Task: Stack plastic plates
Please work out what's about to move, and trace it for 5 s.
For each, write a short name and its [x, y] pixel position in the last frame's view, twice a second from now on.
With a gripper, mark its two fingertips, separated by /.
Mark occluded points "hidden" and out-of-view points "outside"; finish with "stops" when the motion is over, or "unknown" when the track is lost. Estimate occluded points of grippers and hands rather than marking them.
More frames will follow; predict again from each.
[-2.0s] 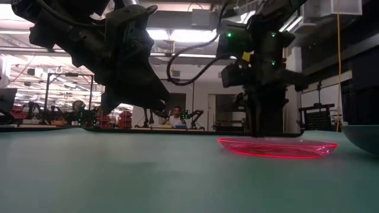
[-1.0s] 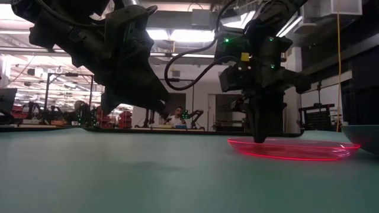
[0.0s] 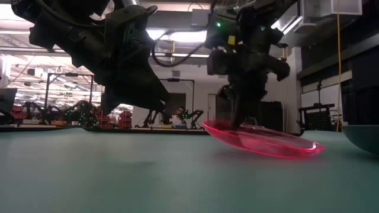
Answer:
transparent pink plastic plate: [262, 140] [252, 125] [296, 79] [332, 41] hidden hidden hidden hidden hidden hidden hidden
robot's right gripper: [234, 126]/[234, 126] [230, 100]/[230, 100] [227, 80]/[227, 80] [290, 49]/[290, 49] outside outside outside outside outside outside/[362, 114] [355, 112]/[338, 115]

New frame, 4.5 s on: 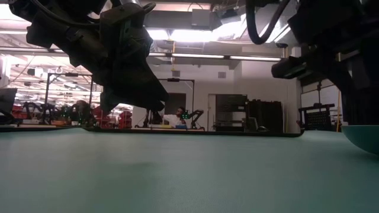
robot's left gripper: [164, 108]/[168, 101] [164, 108]/[168, 101] [165, 107]/[169, 99] [190, 59]/[191, 48] [196, 33]/[194, 22] [201, 9]/outside outside outside outside outside outside
robot's right gripper: outside/[362, 114] [355, 112]/[338, 115] [250, 88]/[239, 88] outside outside outside outside outside [328, 10]/[323, 9] [323, 33]/[318, 31] [319, 46]/[315, 44]

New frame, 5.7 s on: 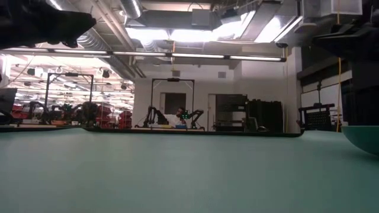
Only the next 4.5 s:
robot's left gripper: [96, 21]/[92, 17] [97, 23]/[93, 19] [97, 23]/[93, 19] [98, 32]/[95, 29] [100, 51]/[97, 49] stops
robot's right gripper: [317, 45]/[313, 43] [309, 48]/[306, 46] [297, 61]/[295, 59] stops

